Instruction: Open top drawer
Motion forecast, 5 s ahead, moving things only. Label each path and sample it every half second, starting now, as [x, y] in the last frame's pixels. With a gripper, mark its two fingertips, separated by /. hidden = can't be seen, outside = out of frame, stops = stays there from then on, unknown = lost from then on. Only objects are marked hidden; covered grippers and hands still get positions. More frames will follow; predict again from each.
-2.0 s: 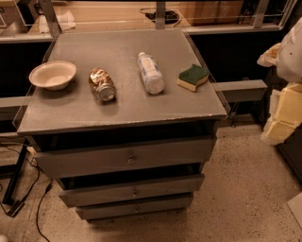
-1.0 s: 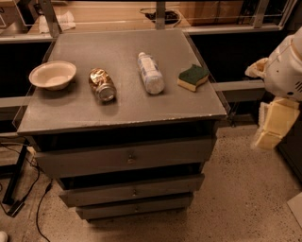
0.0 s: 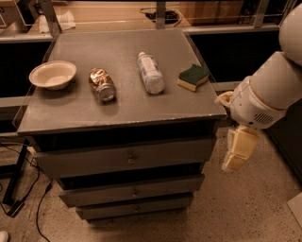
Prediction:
robot gripper with yellow fingers: [216, 101]/[226, 169] [203, 118]/[213, 186] [191, 126]/[201, 192] [184, 127]/[194, 190] [181, 127]/[190, 187] [183, 130]/[191, 187] [185, 132]/[192, 188] [184, 127]/[189, 179] [184, 127]/[190, 179] [183, 130]/[188, 183] [184, 136]/[190, 191]

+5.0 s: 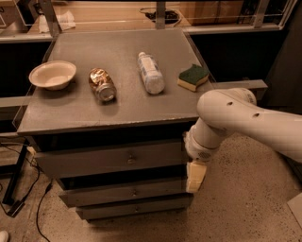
gray top drawer: [126, 149] [126, 151] [126, 153] [126, 153] [126, 153] [126, 153] [126, 153] [126, 153] [126, 153] [127, 157] [127, 161]
robot gripper with yellow fingers: [184, 136]/[190, 191] [195, 145]/[202, 204] [206, 154]/[215, 216] [199, 145]/[207, 207] [190, 133]/[196, 193] [186, 129]/[192, 188] [186, 128]/[191, 185] [185, 131]/[190, 187] [184, 139]/[190, 198] [185, 145]/[191, 203] [185, 152]/[193, 209]

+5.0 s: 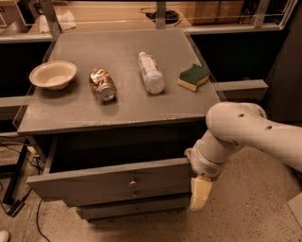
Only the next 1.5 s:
gray top drawer: [127, 161] [127, 167] [127, 177] [127, 177]
robot gripper with yellow fingers: [185, 152]/[193, 209] [199, 163]/[211, 230] [211, 175]/[224, 240] [211, 175]/[223, 240]

